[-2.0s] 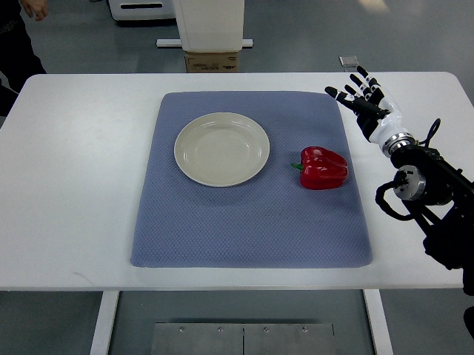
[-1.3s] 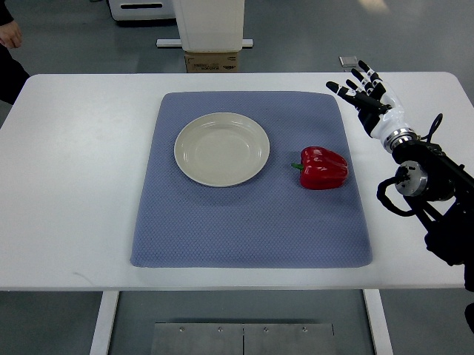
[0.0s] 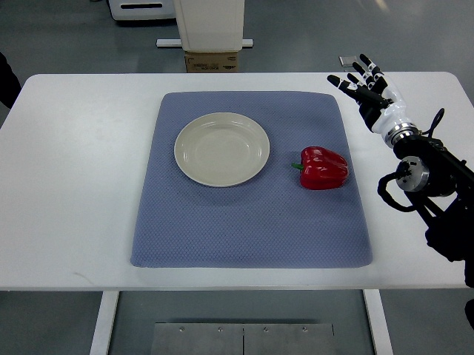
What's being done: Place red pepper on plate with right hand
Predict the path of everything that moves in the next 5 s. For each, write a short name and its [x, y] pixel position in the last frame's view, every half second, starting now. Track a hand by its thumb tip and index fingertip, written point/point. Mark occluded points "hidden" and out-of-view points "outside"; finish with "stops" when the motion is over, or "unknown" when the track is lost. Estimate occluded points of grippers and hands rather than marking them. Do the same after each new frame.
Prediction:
right robot hand: [329, 77]/[348, 74] [333, 76]/[352, 73] [335, 72]/[356, 66] [338, 74]/[358, 68] [338, 77]/[360, 69] [335, 84]/[357, 73] [329, 103]/[342, 80] [322, 129]/[319, 87] [317, 154]/[300, 96] [320, 174]/[296, 115] [323, 183]/[297, 126]

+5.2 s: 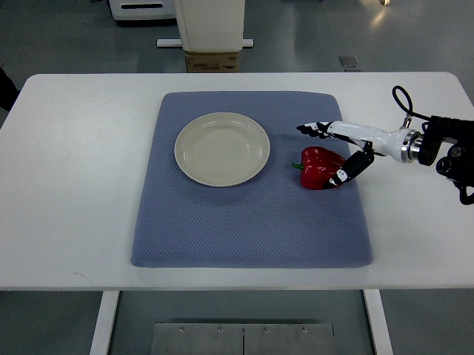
red bell pepper: [324, 168] [324, 168] [320, 161] [311, 145] [303, 128] [262, 124] [244, 124] [233, 125] [234, 134] [245, 146] [245, 146]
right robot hand: [324, 187]/[298, 129] [325, 191]/[300, 140] [321, 185]/[298, 139] [310, 166]/[291, 123] [300, 148]/[284, 107] [260, 143]/[246, 103] [240, 143]/[230, 102] [228, 143]/[221, 102] [230, 151]/[224, 110] [229, 160]/[223, 104] [215, 129]/[221, 78]

